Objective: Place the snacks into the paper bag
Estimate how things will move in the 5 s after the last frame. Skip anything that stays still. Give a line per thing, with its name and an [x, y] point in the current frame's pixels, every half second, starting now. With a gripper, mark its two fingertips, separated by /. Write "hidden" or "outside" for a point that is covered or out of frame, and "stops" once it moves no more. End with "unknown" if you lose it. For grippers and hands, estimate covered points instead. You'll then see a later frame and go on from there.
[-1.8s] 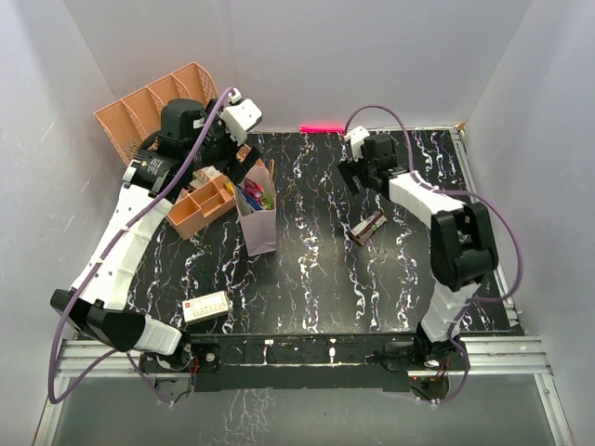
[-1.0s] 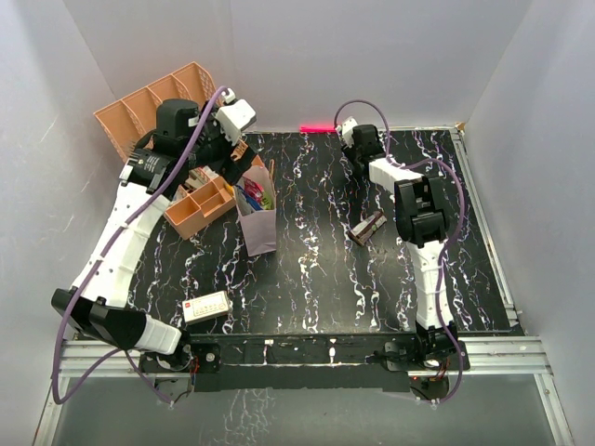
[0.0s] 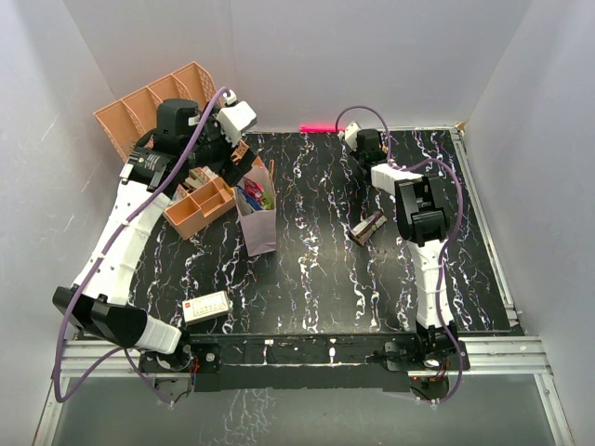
yellow snack packet: hidden hidden hidden [353, 150] [352, 141] [345, 136] [329, 162] [310, 203] [307, 209] [305, 212] [303, 214]
robot's left gripper: [227, 137]/[252, 167] [227, 138]/[252, 168] [228, 138]/[252, 168] [228, 140]/[252, 169] [227, 139]/[251, 169] [239, 146]/[256, 181] [276, 171]/[279, 209] [300, 179]/[295, 215] [310, 200]/[304, 222] [309, 208]/[307, 217] [300, 209]/[298, 216]
robot's right gripper: [378, 156]/[380, 155] [374, 158]/[384, 149] [377, 155]/[387, 147] [379, 153]/[381, 151] [378, 150]/[379, 149] [362, 141]/[363, 140] [342, 172]/[343, 171] [322, 208]/[323, 206] [318, 212]/[319, 211] [318, 217]/[319, 214] [321, 227]/[326, 210]

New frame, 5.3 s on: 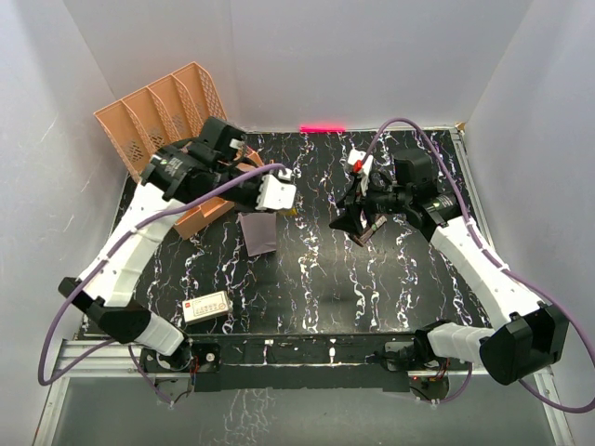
yellow snack packet: [285, 210] hidden hidden hidden hidden hidden hidden [265, 203] [265, 204] stops
robot's left gripper: [280, 202]/[278, 210] [252, 182]/[250, 189] [254, 176]/[252, 183] [262, 181]/[260, 187] [263, 189]/[260, 195] [265, 189]/[262, 196] [263, 200]/[260, 207] [264, 200]/[262, 207] [265, 190]/[264, 208] [265, 184]/[267, 197] [261, 201]/[263, 207]

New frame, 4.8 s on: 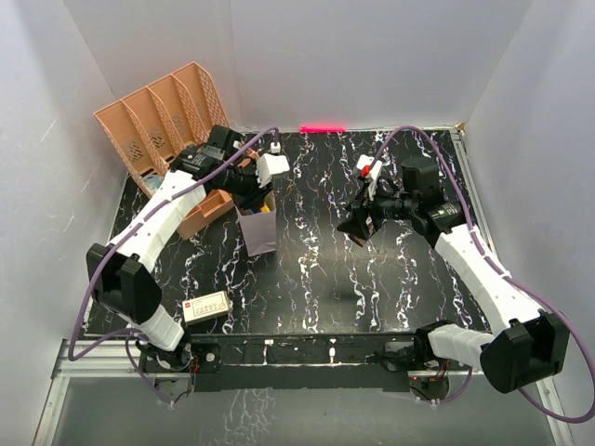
brown snack bar: [367, 228] [367, 228] [367, 228] [367, 228] [365, 229] [364, 229] [361, 230] [358, 232] [356, 232] [358, 235] [362, 238]
robot's left gripper: [262, 199]/[264, 206] [259, 198]/[262, 206] [251, 169]/[260, 187] [249, 167]/[259, 187] [248, 168]/[259, 188] [248, 169]/[259, 190] [248, 169]/[259, 191] [248, 169]/[259, 191] [263, 176]/[271, 195] [316, 199]/[323, 217] [343, 208]/[353, 221]
robot's right gripper: [337, 226]/[345, 208] [341, 222]/[352, 205] [361, 225]/[380, 211] [379, 222]/[396, 212] [377, 223]/[390, 213] [375, 221]/[381, 214] [370, 222]/[375, 216] [368, 219]/[369, 219] [369, 214]/[370, 213] [372, 222]/[372, 221] [374, 228]/[375, 226]

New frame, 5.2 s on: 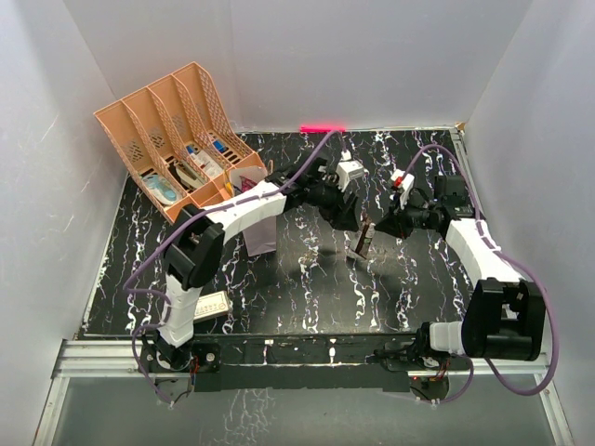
brown snack bar: [363, 239] [360, 237] [362, 234] [356, 228] [333, 179] hidden hidden hidden hidden hidden [258, 207]
robot's left gripper: [349, 218]/[359, 230] [364, 228]/[369, 238] [367, 229]/[368, 232] [361, 224]/[361, 226] [335, 179]/[335, 183] [277, 155]/[278, 159] [247, 172]/[248, 175] [252, 182]/[252, 186] [253, 195]/[253, 200] [252, 203]/[253, 212] [255, 186]/[256, 205]
robot's right gripper: [375, 226]/[376, 225] [372, 226]/[373, 225] [369, 227]/[370, 226] [370, 227]/[378, 214] [369, 220]/[382, 204] [362, 228]/[377, 213] stops

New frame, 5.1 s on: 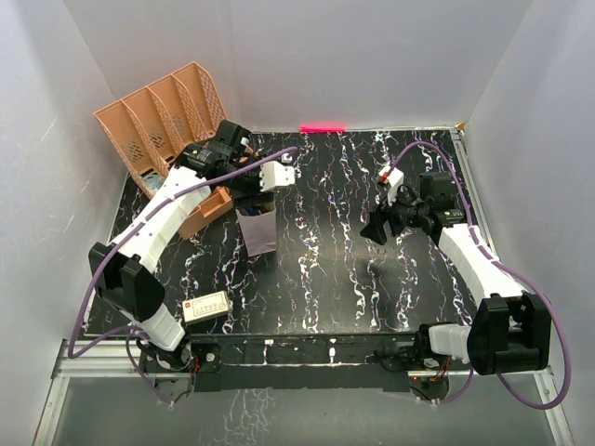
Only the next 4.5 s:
brown snack bar: [258, 207] [252, 199] stops
robot's left gripper: [254, 183]/[256, 203] [238, 143]/[254, 172] [154, 127]/[193, 136] [142, 156]/[181, 158] [139, 165]/[180, 171] [127, 149]/[169, 150] [138, 153]/[178, 157] [138, 157]/[178, 161] [140, 160]/[179, 164] [141, 162]/[181, 166]
robot's right gripper: [360, 232]/[375, 215] [360, 225]/[378, 207] [362, 187]/[389, 170] [368, 170]/[400, 157] [376, 175]/[411, 163] [378, 172]/[414, 159] [380, 166]/[416, 152] [378, 163]/[415, 148] [382, 168]/[418, 153] [382, 168]/[419, 153]

